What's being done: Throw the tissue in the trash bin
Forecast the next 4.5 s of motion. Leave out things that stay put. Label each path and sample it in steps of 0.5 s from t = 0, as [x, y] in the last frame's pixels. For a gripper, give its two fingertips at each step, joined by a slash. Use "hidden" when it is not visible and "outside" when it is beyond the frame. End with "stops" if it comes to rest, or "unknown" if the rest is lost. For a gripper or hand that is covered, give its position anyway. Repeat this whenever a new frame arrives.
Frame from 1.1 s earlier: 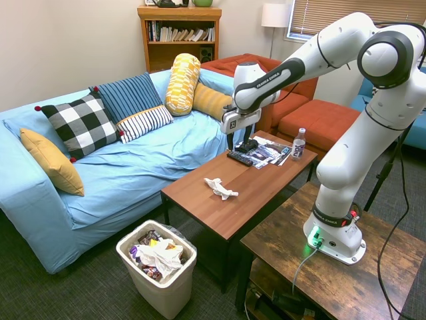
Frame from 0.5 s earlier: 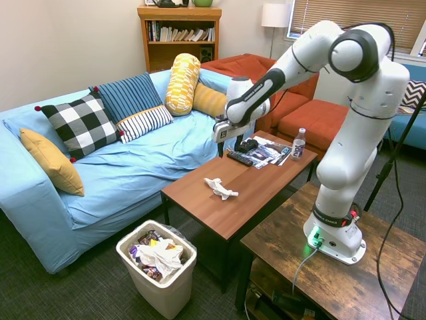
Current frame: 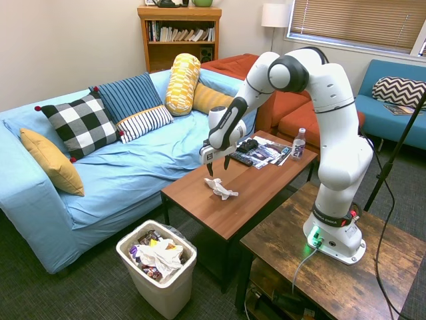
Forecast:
crumpled white tissue: [221, 189] [221, 189] [221, 189] [222, 189] [223, 184] [199, 194] [176, 205] [170, 216] [163, 228] [158, 239]
robot gripper: [212, 176]/[226, 169] [211, 184]/[225, 177] [212, 188]/[224, 182] [215, 188]/[221, 184] [216, 182]/[218, 181] [192, 193]/[194, 192] [167, 204]/[169, 203] [163, 213]/[165, 211] [158, 221]/[160, 220] [154, 229]/[156, 228]

